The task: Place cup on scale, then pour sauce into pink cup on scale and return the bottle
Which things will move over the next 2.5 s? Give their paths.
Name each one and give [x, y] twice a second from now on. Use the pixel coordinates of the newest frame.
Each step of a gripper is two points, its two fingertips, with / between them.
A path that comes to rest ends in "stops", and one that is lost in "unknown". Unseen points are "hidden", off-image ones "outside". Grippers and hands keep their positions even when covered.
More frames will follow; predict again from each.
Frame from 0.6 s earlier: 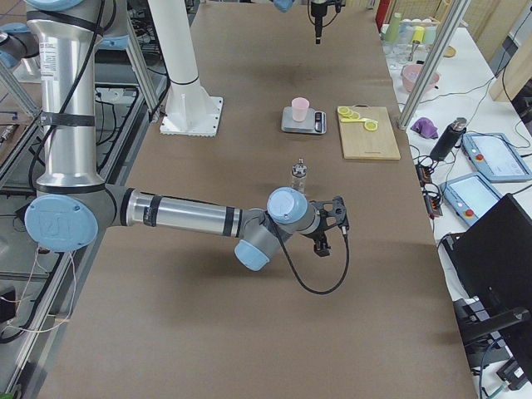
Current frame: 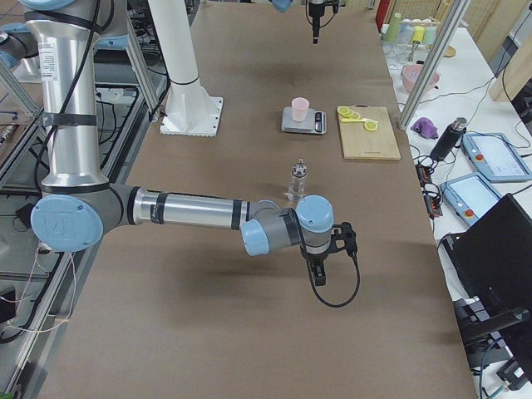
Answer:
robot's left gripper: [313, 38]/[313, 47] [314, 23]/[312, 32] [307, 4]/[303, 13] [302, 0]/[298, 9] [299, 2]/[295, 10] [295, 4]/[292, 11]
robot's right gripper: [312, 251]/[318, 278] [315, 260]/[324, 289] stops

